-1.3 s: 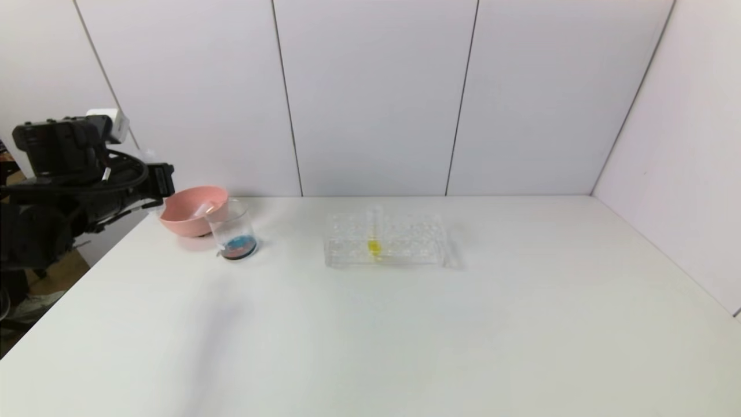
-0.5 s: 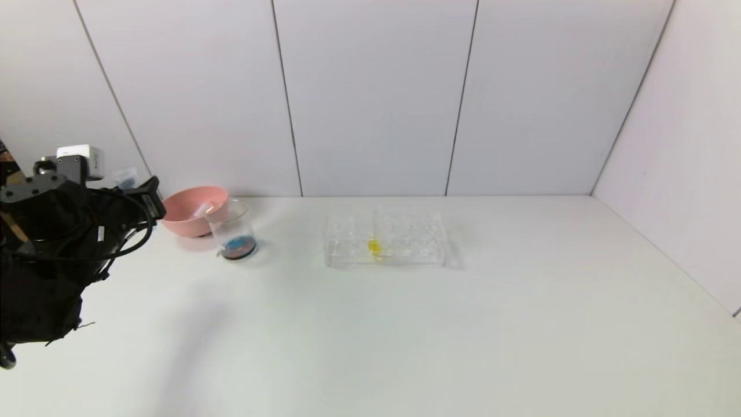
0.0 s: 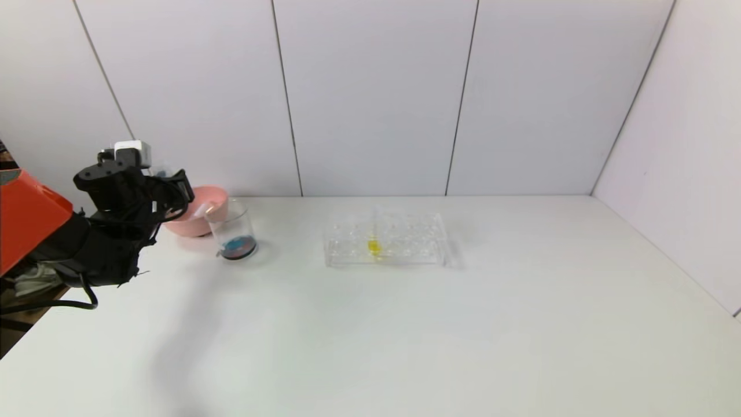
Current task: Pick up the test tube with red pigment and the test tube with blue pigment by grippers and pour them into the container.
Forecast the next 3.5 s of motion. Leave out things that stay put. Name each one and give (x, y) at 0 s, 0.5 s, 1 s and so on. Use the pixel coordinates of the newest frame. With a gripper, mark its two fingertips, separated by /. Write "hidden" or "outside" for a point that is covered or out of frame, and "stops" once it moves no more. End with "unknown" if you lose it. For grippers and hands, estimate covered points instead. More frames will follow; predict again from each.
clear test tube with blue residue: (161, 192) (170, 198) (183, 202) stops
robot's left gripper: (167, 175)/(180, 174) (169, 178)/(186, 176) (153, 172)/(199, 167) (180, 156)/(226, 156) (168, 164)/(219, 167) (40, 153)/(118, 162) outside outside

